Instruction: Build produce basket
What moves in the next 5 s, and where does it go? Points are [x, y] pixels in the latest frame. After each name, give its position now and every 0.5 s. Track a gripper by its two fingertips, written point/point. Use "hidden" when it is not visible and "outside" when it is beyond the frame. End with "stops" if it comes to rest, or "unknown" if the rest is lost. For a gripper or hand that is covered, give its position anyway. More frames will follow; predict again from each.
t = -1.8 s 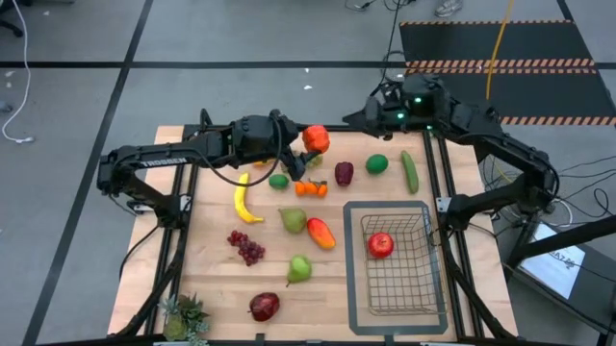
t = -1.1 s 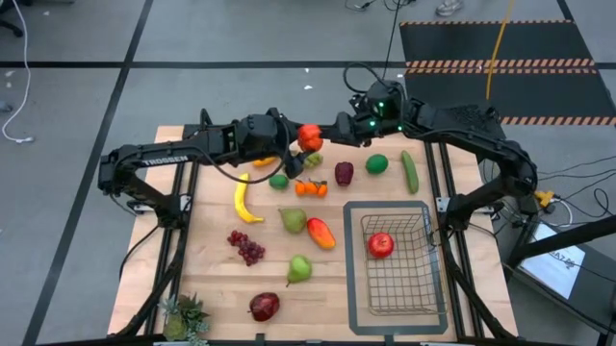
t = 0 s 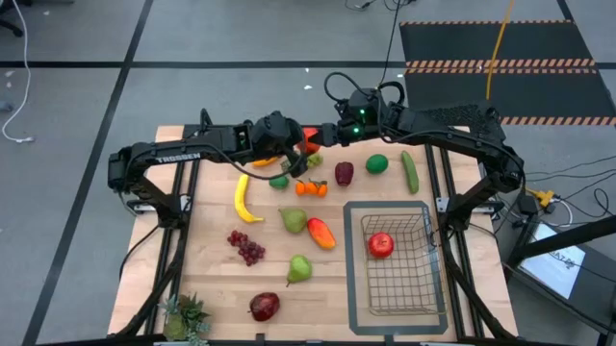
orange-red bell pepper: [308, 139] [312, 139] [312, 140] [312, 141] [313, 141] [313, 142] [314, 144] [315, 148] [346, 166] [389, 195] [402, 220]
robot's left gripper: [303, 130]/[313, 152] [309, 130]/[320, 152] [309, 131]/[320, 153] [310, 132]/[321, 153] [310, 132]/[320, 154] [309, 132]/[320, 154] [309, 133]/[320, 155] [306, 130]/[319, 153] [274, 138]/[289, 159] [271, 142]/[286, 162] [272, 144]/[287, 164]
robot's right gripper: [309, 139]/[321, 139] [310, 140]/[322, 138] [310, 141]/[320, 140] [310, 141]/[320, 139] [310, 142]/[319, 140] [310, 144]/[319, 142] [310, 145]/[318, 143] [312, 144]/[320, 143] [332, 164]/[340, 163] [392, 197]/[405, 194] [416, 226]/[431, 221]

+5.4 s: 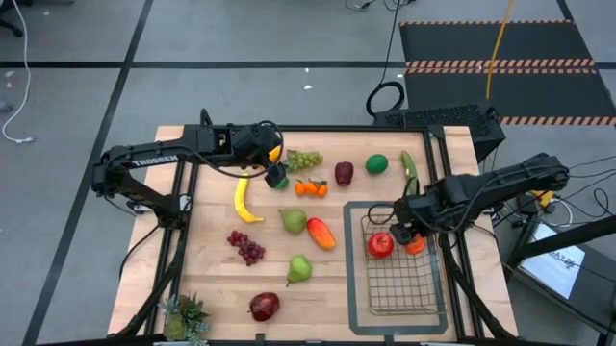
orange-red bell pepper: [413, 241] [407, 245] [408, 267] stops
robot's left gripper: [273, 146]/[288, 167] [273, 146]/[288, 166] [278, 143]/[294, 162] [282, 146]/[297, 166] [283, 149]/[297, 170] [284, 151]/[298, 171] [286, 159]/[299, 178] [280, 163]/[294, 183] [283, 165]/[298, 184] [284, 164]/[299, 182] [285, 169]/[301, 185]
robot's right gripper: [404, 244]/[419, 239] [398, 246]/[414, 242] [399, 243]/[416, 240] [399, 233]/[411, 235] [384, 196]/[387, 203] [373, 179]/[373, 183] [373, 163]/[375, 167] [373, 165]/[376, 168] [373, 167]/[379, 172] [349, 158]/[359, 163] [333, 158]/[349, 159]

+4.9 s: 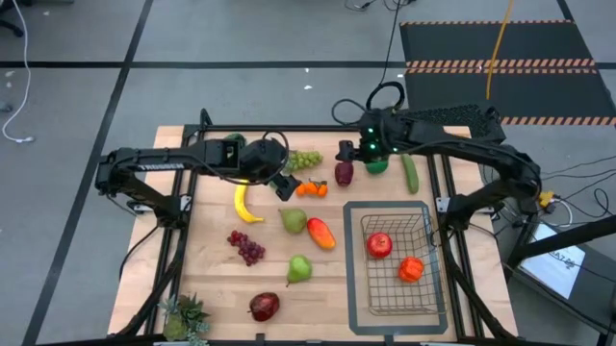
dark red apple: [344, 173] [344, 173] [344, 173] [344, 173] [344, 171] [346, 158] [357, 147] [374, 144] [398, 148] [412, 155] [404, 156]
robot's left gripper: [285, 168]/[301, 184] [284, 170]/[301, 187] [284, 169]/[301, 186] [284, 168]/[301, 184] [283, 165]/[300, 181] [283, 164]/[300, 182] [284, 163]/[299, 183] [284, 167]/[301, 184] [311, 183]/[325, 194] [318, 166]/[330, 185] [318, 164]/[330, 184]
robot's right gripper: [336, 157]/[351, 158] [334, 165]/[354, 162] [334, 176]/[354, 171] [334, 176]/[351, 169] [337, 177]/[351, 171] [339, 161]/[352, 155] [352, 148]/[363, 143] [372, 149]/[374, 140] [406, 157]/[398, 142] [416, 166]/[405, 145] [407, 169]/[400, 144]

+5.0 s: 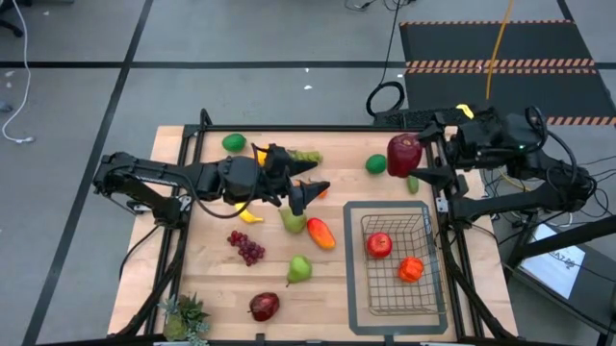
dark red apple: [404, 156] [398, 154] [396, 144] [396, 144] [396, 147] [397, 147] [397, 145] [398, 143] [393, 156] [400, 197] [413, 220]
robot's left gripper: [318, 164]/[330, 184] [318, 162]/[330, 184] [318, 161]/[330, 183] [318, 161]/[330, 183] [318, 166]/[330, 188] [318, 167]/[330, 189] [318, 164]/[330, 186] [320, 156]/[331, 178] [307, 150]/[318, 171] [300, 159]/[313, 175] [295, 170]/[309, 185]
robot's right gripper: [407, 169]/[400, 144] [403, 158]/[393, 149] [401, 142]/[391, 147] [401, 140]/[391, 149] [401, 147]/[391, 147] [400, 153]/[392, 141] [398, 158]/[395, 133] [401, 154]/[401, 125] [395, 167]/[390, 147] [396, 205]/[393, 192] [415, 226]/[423, 216]

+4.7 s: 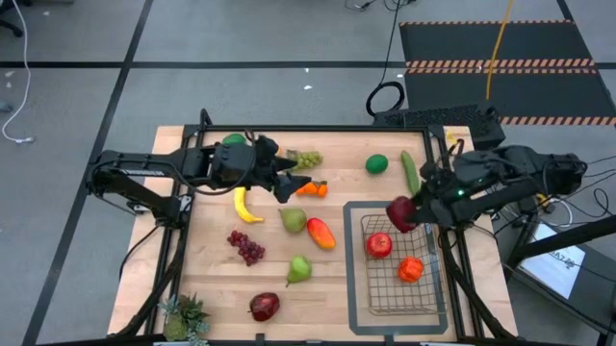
dark red apple: [403, 213] [419, 225] [409, 242] [405, 241] [405, 245] stops
robot's left gripper: [298, 164]/[312, 179] [295, 174]/[309, 187] [291, 192]/[305, 206] [287, 195]/[302, 208] [285, 195]/[301, 208] [276, 216]/[291, 232] [266, 265]/[279, 288] [259, 285]/[271, 310] [254, 289]/[265, 315] [256, 286]/[265, 314] [260, 293]/[265, 322]
robot's right gripper: [404, 220]/[404, 208] [414, 230]/[424, 220] [406, 249]/[414, 238] [407, 251]/[415, 235] [399, 250]/[404, 238] [380, 229]/[380, 220] [378, 225]/[379, 216] [375, 198]/[373, 197] [367, 202]/[367, 201] [372, 217]/[370, 213] [377, 217]/[373, 212]

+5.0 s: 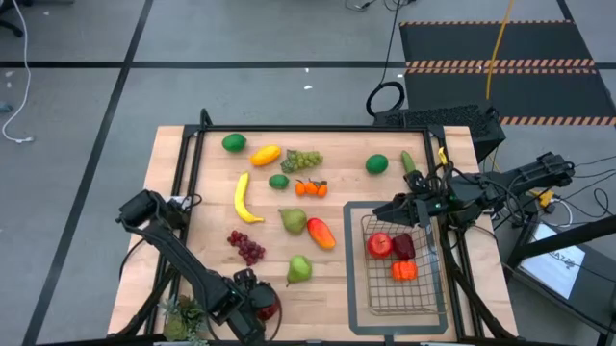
dark red apple: [265, 307] [268, 306] [282, 291] [303, 267] [317, 236] [325, 208] [315, 201] [315, 205] [316, 202] [315, 193] [319, 181]
robot's left gripper: [260, 293]/[265, 322] [263, 297]/[269, 324] [274, 290]/[280, 315] [300, 261]/[307, 286] [313, 226]/[318, 253] [320, 195]/[327, 222] [305, 194]/[318, 208] [303, 204]/[320, 206] [305, 200]/[320, 206] [309, 183]/[319, 203] [320, 167]/[318, 199]

